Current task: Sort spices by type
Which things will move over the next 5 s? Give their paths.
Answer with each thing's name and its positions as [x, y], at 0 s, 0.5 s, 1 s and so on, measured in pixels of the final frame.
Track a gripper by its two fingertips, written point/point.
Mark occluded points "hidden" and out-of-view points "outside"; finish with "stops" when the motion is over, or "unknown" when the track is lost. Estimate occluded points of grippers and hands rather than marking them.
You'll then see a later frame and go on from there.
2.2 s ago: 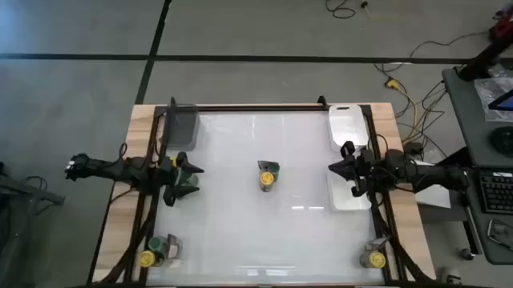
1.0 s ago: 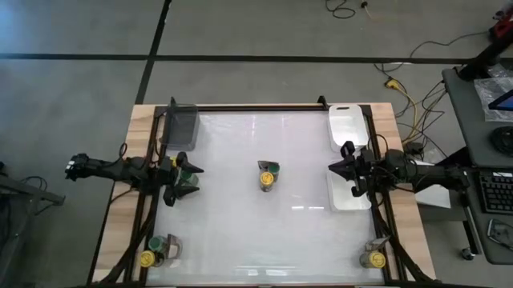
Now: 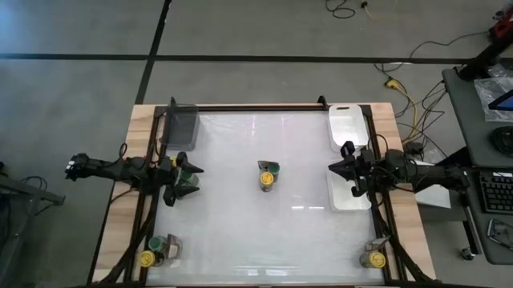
robot's left gripper: [204, 173]/[200, 189] [204, 168]/[201, 184] [191, 139]/[188, 143] [182, 134]/[190, 147] [163, 154]/[175, 164] [160, 165]/[173, 176] [161, 164]/[172, 176] [167, 170]/[173, 176] [169, 174]/[170, 174] [170, 173]/[170, 173] [170, 168]/[171, 169]

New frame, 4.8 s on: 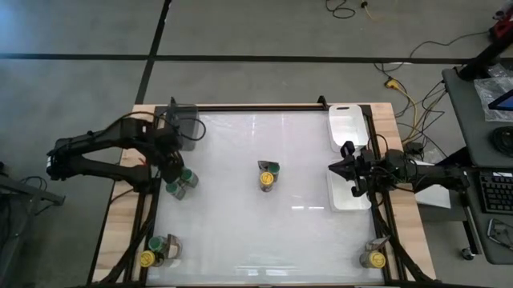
robot's left gripper: [172, 167]/[172, 167] [165, 168]/[170, 174] [164, 169]/[172, 177] [167, 170]/[176, 177] [167, 173]/[176, 180] [167, 175]/[177, 182] [171, 177]/[181, 183] [175, 179]/[183, 184] [178, 181]/[181, 183] [176, 176]/[176, 176] [177, 173]/[177, 173]

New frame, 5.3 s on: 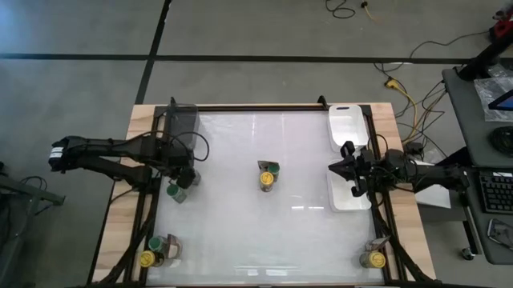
brown spice pouch: hidden hidden hidden hidden hidden [184, 167] [192, 162] [209, 159] [225, 162] [228, 163] [229, 163]
robot's left gripper: [178, 173]/[178, 173] [179, 170]/[181, 172] [186, 171]/[186, 171] [185, 166]/[185, 166] [192, 164]/[192, 164] [199, 159]/[199, 159] [208, 157]/[208, 157] [226, 156]/[226, 156] [237, 152]/[237, 152] [216, 148]/[221, 155] [210, 155]/[216, 166]
robot's right gripper: [326, 169]/[326, 169] [326, 169]/[326, 169] [326, 169]/[326, 169] [326, 169]/[326, 169] [326, 169]/[326, 169] [326, 169]/[326, 169] [325, 159]/[325, 159] stops

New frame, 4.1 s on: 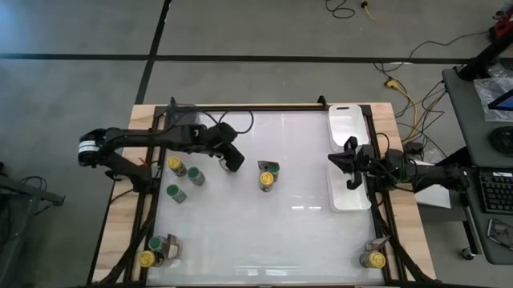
brown spice pouch: [228, 163] [228, 163] [229, 163] [229, 162] [230, 162] [232, 163] [234, 161] [220, 145] hidden hidden hidden
robot's left gripper: [237, 150]/[238, 152] [212, 149]/[218, 157] [211, 155]/[217, 167] [221, 158]/[226, 170] [225, 160]/[230, 172] [230, 163]/[235, 173] [237, 168]/[238, 169] [227, 151]/[228, 153] [180, 126]/[182, 127] [185, 116]/[187, 116] [189, 118]/[190, 118]
robot's right gripper: [325, 159]/[325, 158] [326, 158]/[325, 158] [326, 158]/[326, 158] [328, 155]/[328, 155] [328, 155]/[328, 155] [329, 155]/[328, 155] [329, 155]/[328, 155] [330, 154]/[330, 154] [328, 148]/[328, 148] [297, 138]/[297, 138] [299, 132]/[300, 131]

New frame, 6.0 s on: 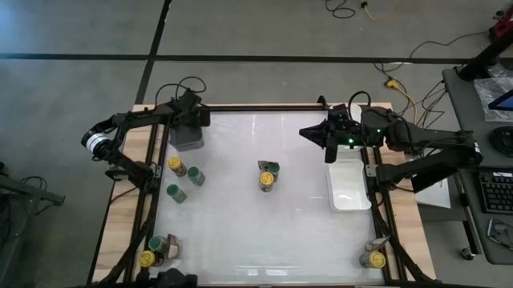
robot's left gripper: [191, 117]/[193, 117] [190, 116]/[192, 116] [189, 116]/[194, 115] [190, 116]/[197, 115] [188, 115]/[195, 114] [190, 114]/[197, 113] [192, 112]/[199, 111] [188, 114]/[194, 114] [215, 119]/[218, 125] [237, 141]/[239, 148] [251, 157]/[251, 167]
robot's right gripper: [300, 131]/[300, 131] [300, 131]/[300, 131] [300, 131]/[300, 131] [300, 131]/[300, 131] [299, 132]/[299, 132] [296, 133]/[296, 133] [296, 133]/[296, 133] [296, 133]/[296, 133] [296, 131]/[296, 130] [300, 126]/[300, 126] [312, 111]/[313, 111]

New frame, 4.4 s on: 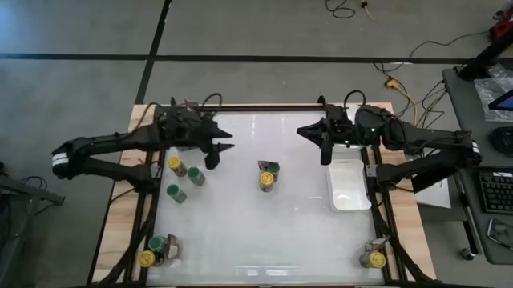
green and brown spice pouch: [268, 167] [268, 167] [268, 167] [268, 167] [269, 167] [268, 163] [230, 142] [184, 122] hidden hidden hidden
robot's left gripper: [233, 138]/[235, 146] [249, 156]/[249, 165] [260, 156]/[260, 169] [269, 159]/[269, 170] [269, 163]/[269, 169] [267, 162]/[267, 163] [247, 138]/[247, 139] [186, 116]/[187, 116] [181, 118]/[181, 118] stops
robot's right gripper: [298, 130]/[298, 130] [312, 111]/[313, 111] [312, 111]/[312, 111] [311, 112]/[312, 112] [311, 114]/[311, 113] [311, 114]/[311, 114] [311, 115]/[311, 114] [311, 115]/[311, 114] [311, 119]/[311, 119] stops

